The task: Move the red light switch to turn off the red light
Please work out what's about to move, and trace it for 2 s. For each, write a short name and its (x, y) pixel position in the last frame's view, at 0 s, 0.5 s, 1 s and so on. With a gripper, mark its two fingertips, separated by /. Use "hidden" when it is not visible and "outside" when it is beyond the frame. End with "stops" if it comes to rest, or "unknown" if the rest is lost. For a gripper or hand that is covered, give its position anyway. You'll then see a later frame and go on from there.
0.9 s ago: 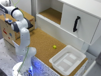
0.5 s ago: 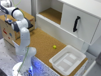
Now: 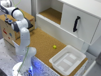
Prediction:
gripper: (7, 16)/(7, 16) (8, 12)/(8, 12) (14, 11)/(10, 12) (22, 12)/(16, 14) (31, 20)/(25, 21)

